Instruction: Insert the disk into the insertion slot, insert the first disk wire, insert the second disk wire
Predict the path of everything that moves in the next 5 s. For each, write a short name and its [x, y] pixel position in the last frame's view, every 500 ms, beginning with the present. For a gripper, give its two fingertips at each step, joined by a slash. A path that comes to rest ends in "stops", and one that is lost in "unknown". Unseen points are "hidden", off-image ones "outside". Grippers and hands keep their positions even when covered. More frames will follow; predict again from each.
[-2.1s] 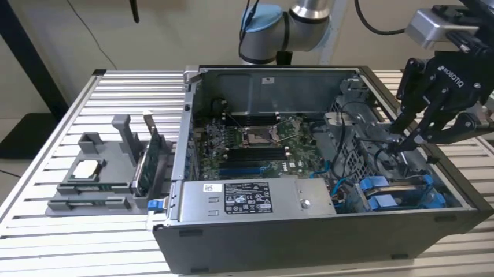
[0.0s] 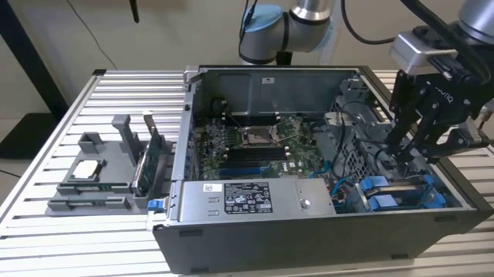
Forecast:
black disk cable: [375, 142] [375, 142] [375, 143] [375, 143] [376, 145] [378, 146] [381, 147] [385, 148] [389, 149] stops
gripper: [392, 142]/[403, 159] [392, 145]/[400, 156] [392, 145]/[399, 156] [393, 146]/[397, 152] [395, 150]/[398, 155] [399, 155]/[403, 160] [405, 159]/[408, 164] [411, 162]/[414, 167] [414, 165]/[418, 170] [414, 168]/[418, 173] [413, 170]/[416, 175]

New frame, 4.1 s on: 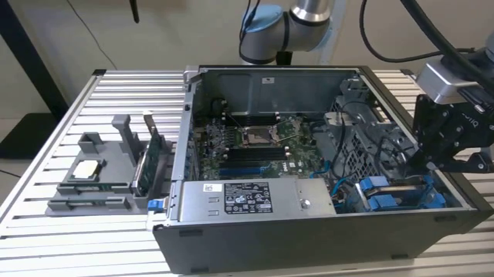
gripper: [415, 165]/[418, 170] [414, 168]/[418, 173] [413, 171]/[416, 176] [412, 172]/[415, 176] [411, 173]/[414, 178] [409, 175]/[412, 180] [407, 177]/[410, 182] [410, 169]/[416, 178] [417, 161]/[422, 170] [419, 157]/[425, 166] [421, 157]/[427, 166]

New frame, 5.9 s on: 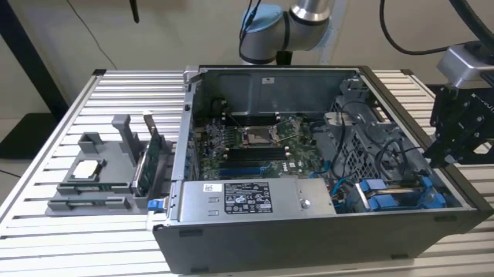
black disk cable: [398, 152] [399, 152] [399, 152] [399, 152] [399, 151] [398, 150] [398, 150] [395, 148] [390, 146] [386, 143] [381, 141]
gripper: [430, 156]/[436, 165] [431, 156]/[437, 165] [431, 156]/[438, 165] [431, 156]/[437, 165] [430, 154]/[435, 163] [431, 156]/[433, 160] [432, 156]/[434, 159] [430, 151]/[433, 154] [422, 147]/[424, 150] [411, 145]/[413, 149] [399, 146]/[401, 149]

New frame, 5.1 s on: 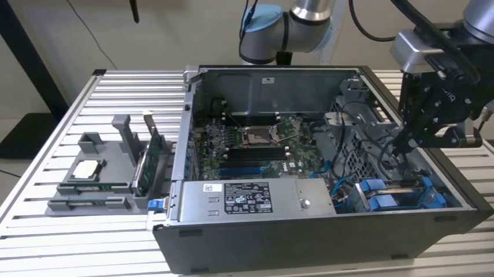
black disk cable: [381, 140] [378, 140] [375, 141] [376, 144] [377, 147] [379, 151] stops
gripper: [397, 146]/[398, 149] [390, 147]/[392, 150] [390, 149]/[392, 152] [394, 158]/[396, 162] [397, 164]/[399, 168] [397, 166]/[400, 169] stops

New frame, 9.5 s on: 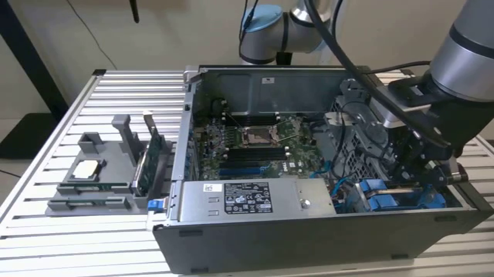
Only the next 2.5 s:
gripper: [396, 175]/[398, 178] [395, 176]/[397, 180] [395, 176]/[398, 181] [399, 167]/[405, 174] [404, 161]/[409, 169] [407, 157]/[412, 165]

